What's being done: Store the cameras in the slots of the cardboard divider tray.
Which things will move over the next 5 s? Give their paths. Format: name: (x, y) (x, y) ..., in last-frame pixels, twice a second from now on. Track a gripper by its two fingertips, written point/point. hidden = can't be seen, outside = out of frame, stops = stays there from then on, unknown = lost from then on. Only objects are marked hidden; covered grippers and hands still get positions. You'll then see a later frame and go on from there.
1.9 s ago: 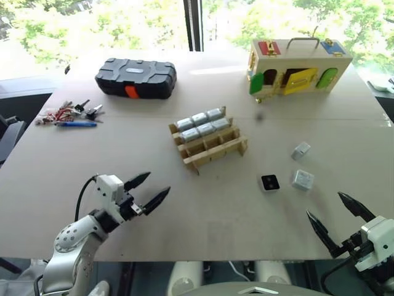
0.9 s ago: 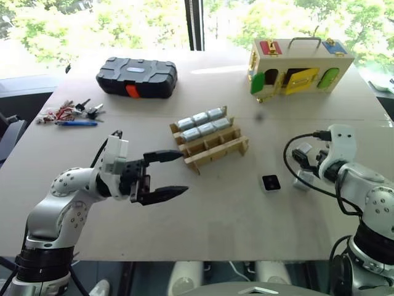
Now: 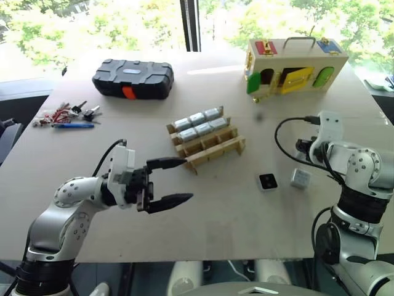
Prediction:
small silver camera: hidden (238, 117) (182, 137) (186, 143) (190, 149) (192, 151) (190, 151) (188, 151) (191, 150) (193, 149) hidden
small silver camera: (300, 179) (297, 177) (297, 177) hidden hidden hidden hidden hidden hidden (299, 176) (296, 166)
left gripper: (187, 160)/(193, 195) (160, 160)/(174, 184) (145, 167)/(160, 189) (144, 169)/(161, 192) (143, 171)/(161, 194) (146, 169)/(163, 192) (148, 168)/(164, 191) (149, 166)/(164, 190) (168, 157)/(179, 185) (185, 147)/(192, 177) (200, 138)/(208, 164)
right gripper: (297, 147)/(310, 148) (236, 123)/(241, 112) (185, 142)/(185, 130) (188, 151)/(187, 137) (190, 160)/(189, 143) (193, 155)/(192, 144) (192, 153)/(192, 142) (190, 151)/(191, 140) (247, 161)/(260, 153) (275, 167)/(302, 160) (279, 164)/(301, 155)

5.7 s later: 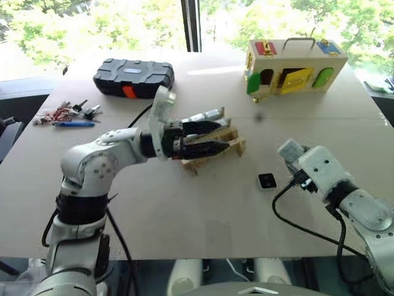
small silver camera: (291, 151) (260, 143) (239, 138) (222, 127) (217, 135) (215, 140) (215, 140) (213, 140) (211, 140) (211, 140) (215, 139)
left gripper: (222, 125)/(230, 145) (239, 127)/(246, 135) (240, 131)/(245, 132) (220, 123)/(225, 126) (221, 131)/(225, 134) (218, 136)/(222, 140) (217, 136)/(221, 140) (216, 137)/(219, 141) (214, 137)/(217, 141) (214, 137)/(217, 142) (218, 136)/(222, 141)
right gripper: (286, 160)/(300, 147) (255, 158)/(268, 131) (244, 157)/(259, 122) (284, 154)/(305, 117) (305, 149)/(326, 113) (308, 155)/(329, 119) (307, 156)/(329, 121) (307, 159)/(329, 123) (307, 159)/(329, 124) (305, 160)/(328, 125) (304, 162)/(325, 128)

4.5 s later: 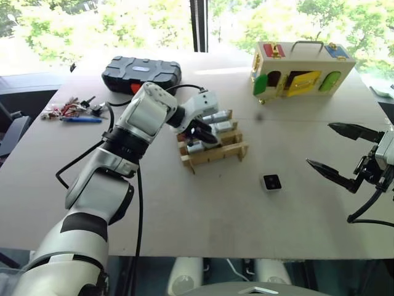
small silver camera: (211, 140) (215, 139) (219, 138) (217, 138) (214, 135) (212, 136) stops
silver camera with black face: (272, 184) (273, 184) (275, 184) (275, 184) (275, 184) (275, 184) (274, 183) (273, 183) (273, 180) (276, 170) (252, 146)
left gripper: (214, 137)/(217, 142) (218, 136)/(222, 141) (222, 134)/(226, 140) (220, 134)/(224, 139) (217, 131)/(222, 137) (215, 126)/(219, 138) (207, 133)/(209, 152) (196, 140)/(198, 166) (189, 149)/(191, 181) (193, 155)/(197, 182) (247, 144)/(251, 147)
right gripper: (305, 160)/(328, 125) (304, 162)/(325, 128) (302, 164)/(323, 130) (302, 165)/(323, 131) (301, 165)/(322, 131) (302, 167)/(322, 133) (288, 174)/(310, 147) (271, 183)/(296, 166) (260, 187)/(285, 175) (268, 177)/(286, 163) (244, 157)/(251, 133)

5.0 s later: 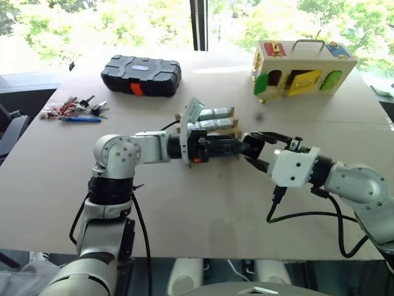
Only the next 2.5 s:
silver camera with black face: (252, 146) (243, 132) (238, 119) (235, 126) (232, 133) (230, 137)
left gripper: (247, 144)/(251, 147) (244, 132)/(247, 136) (239, 117)/(241, 122) (236, 125)/(236, 130) (234, 130)/(235, 138) (223, 107)/(229, 118)
right gripper: (244, 157)/(251, 133) (260, 156)/(271, 126) (283, 158)/(301, 122) (293, 160)/(313, 124) (295, 165)/(317, 130) (298, 165)/(322, 133)

